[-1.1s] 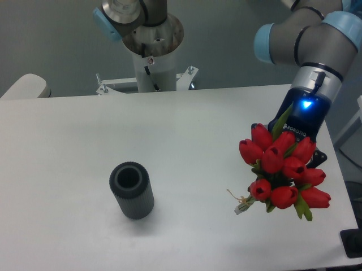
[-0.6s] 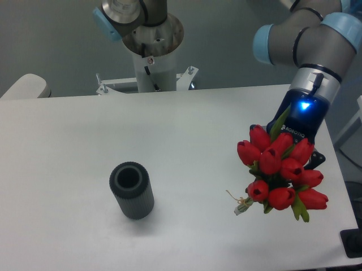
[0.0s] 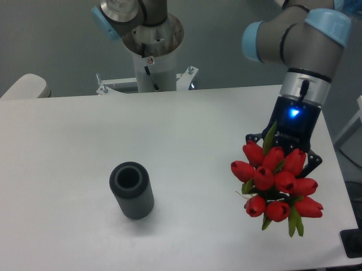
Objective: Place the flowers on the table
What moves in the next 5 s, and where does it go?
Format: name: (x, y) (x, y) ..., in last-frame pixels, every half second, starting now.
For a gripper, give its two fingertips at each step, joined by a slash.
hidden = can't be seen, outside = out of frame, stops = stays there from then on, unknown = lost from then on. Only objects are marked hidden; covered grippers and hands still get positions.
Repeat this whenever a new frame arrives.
red tulip bouquet: (277, 183) (268, 177) (238, 166) (225, 159) (214, 161) (206, 163) stops
gripper: (275, 198)/(258, 191) (274, 180)/(258, 176) (256, 160)/(245, 155) (243, 154)/(234, 147) (222, 160)/(215, 152) (221, 163)/(215, 154) (228, 170)/(216, 153) (240, 176)/(221, 155) (240, 190)/(218, 169) (262, 191)/(234, 168) (296, 173)/(267, 146)

